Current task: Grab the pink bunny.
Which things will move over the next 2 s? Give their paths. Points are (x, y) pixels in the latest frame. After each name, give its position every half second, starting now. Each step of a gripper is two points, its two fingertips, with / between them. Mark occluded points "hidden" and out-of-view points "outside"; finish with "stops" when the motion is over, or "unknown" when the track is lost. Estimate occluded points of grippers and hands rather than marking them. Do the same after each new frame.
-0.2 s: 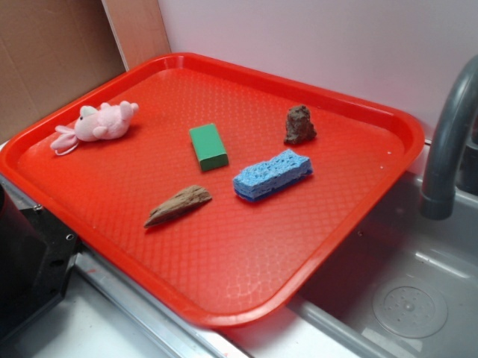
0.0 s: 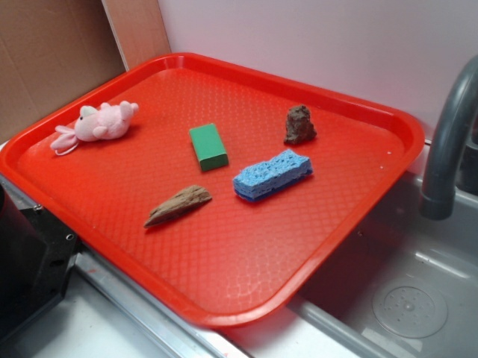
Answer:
pink plush bunny: (97, 125) (97, 125) (97, 125) (90, 126) (84, 127)
robot's right gripper: outside (6, 26)/(39, 40) (67, 68)/(79, 89) (95, 128)/(97, 155) (58, 155)/(59, 177)

